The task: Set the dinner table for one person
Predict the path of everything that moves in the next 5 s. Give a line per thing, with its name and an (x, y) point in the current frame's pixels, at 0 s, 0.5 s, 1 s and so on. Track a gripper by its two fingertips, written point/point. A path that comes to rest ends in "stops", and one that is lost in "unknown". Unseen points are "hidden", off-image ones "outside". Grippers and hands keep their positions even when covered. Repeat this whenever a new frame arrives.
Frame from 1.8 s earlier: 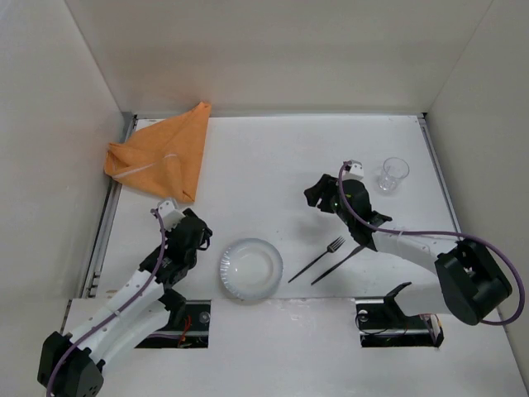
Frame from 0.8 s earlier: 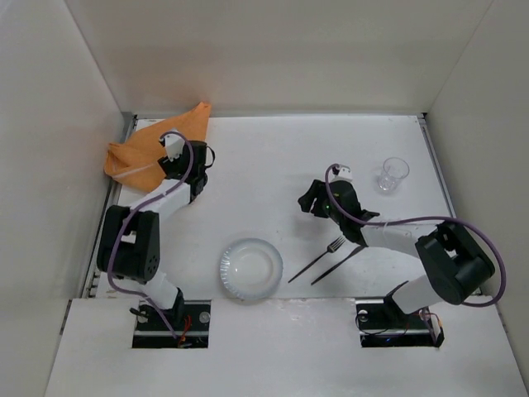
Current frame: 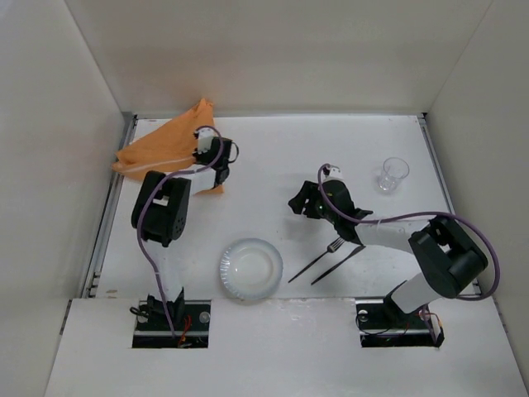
orange cloth placemat: (178, 150) (191, 165) (202, 178) (200, 181) (198, 186) (197, 190) (228, 178) (252, 173) (262, 171) (273, 170) (280, 175)
robot's left gripper: (203, 169)/(206, 168) (249, 167)/(252, 167) (197, 218)/(201, 215) (177, 225)/(186, 217) (163, 223)/(171, 211) (166, 243)/(173, 230) (181, 226)/(182, 223) (197, 207)/(199, 205) (199, 198)/(201, 195) (211, 190)/(213, 188) (215, 198)/(218, 196)
robot's right gripper: (290, 202)/(304, 204) (298, 196)/(312, 199) (274, 192)/(281, 193) (210, 199)/(224, 194) (211, 206)/(228, 198) (217, 202)/(217, 202) (279, 181)/(279, 181) (312, 203)/(323, 211) (322, 202)/(326, 205) (333, 211)/(333, 211) (341, 213)/(341, 213)

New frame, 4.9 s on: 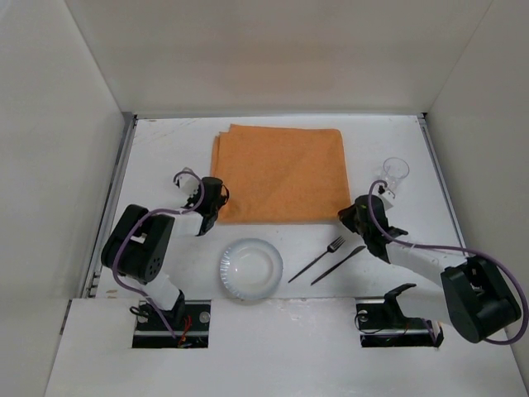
white plate: (251, 269) (251, 269) (251, 269) (251, 269) (248, 262) (262, 212) (274, 172) (275, 176) stops
robot's left gripper: (216, 196)/(218, 194) (201, 203)/(208, 196) (208, 202)/(215, 196) (214, 210)/(222, 205) (204, 205)/(213, 198) (190, 212)/(198, 202) (194, 212)/(203, 203) (196, 212)/(205, 203) (200, 212)/(208, 205) (224, 209)/(232, 206) (223, 210)/(234, 207)
robot's right gripper: (341, 212)/(341, 212) (341, 212)/(347, 217) (304, 223)/(317, 224) (268, 264)/(282, 259) (262, 262)/(263, 262) (271, 191)/(272, 191) (291, 176)/(292, 177) (292, 176)/(296, 180) (310, 160)/(317, 164) (404, 150)/(413, 158) (400, 175)/(405, 180)

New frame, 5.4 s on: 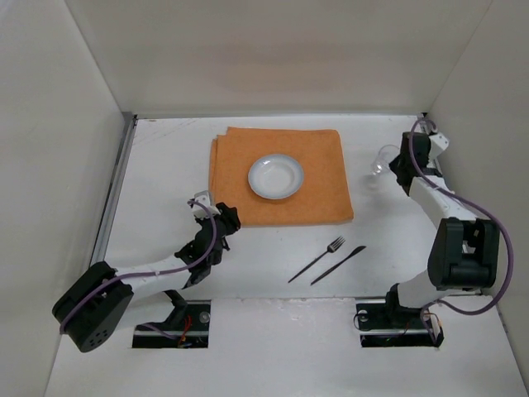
clear drinking glass: (385, 160) (343, 144) (324, 144) stops
black fork: (317, 259) (317, 259) (317, 259) (317, 259) (317, 259) (317, 259) (317, 258) (304, 229) (283, 182) (234, 186) (234, 186)
robot's left gripper: (223, 210)/(234, 207) (222, 209)/(233, 206) (222, 209)/(233, 206) (227, 208)/(238, 205) (292, 224)/(298, 227) (300, 259)/(307, 268) (310, 262)/(313, 266) (308, 244)/(310, 247) (244, 184)/(247, 184) (230, 188)/(233, 188) (227, 189)/(237, 189)
robot's right gripper: (399, 165)/(399, 165) (341, 136)/(341, 136) (337, 142)/(337, 142) (332, 136)/(348, 141) (363, 173)/(363, 173) (359, 187)/(360, 188) (355, 186)/(358, 188) (365, 181)/(376, 191) (355, 188)/(367, 197) (348, 188)/(361, 196) (347, 186)/(361, 196)

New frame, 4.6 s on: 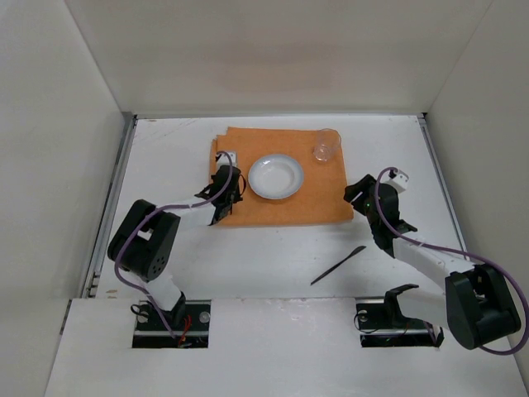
black knife: (339, 265) (339, 265) (339, 265) (339, 265) (337, 264) (332, 264) (320, 209) hidden hidden hidden hidden
robot's left gripper: (231, 190)/(234, 190) (229, 183)/(241, 183) (308, 249)/(317, 258) (326, 266)/(335, 280) (331, 264)/(337, 272) (329, 267)/(331, 270) (322, 221)/(326, 222) (315, 191)/(318, 191) (313, 181)/(316, 181) (310, 183)/(314, 182) (309, 186)/(322, 186)
robot's right gripper: (347, 187)/(360, 196) (347, 186)/(361, 195) (385, 184)/(385, 185) (382, 188)/(385, 192) (381, 187)/(384, 191) (380, 184)/(386, 191) (379, 184)/(386, 192) (374, 186)/(382, 194) (372, 187)/(379, 195) stops

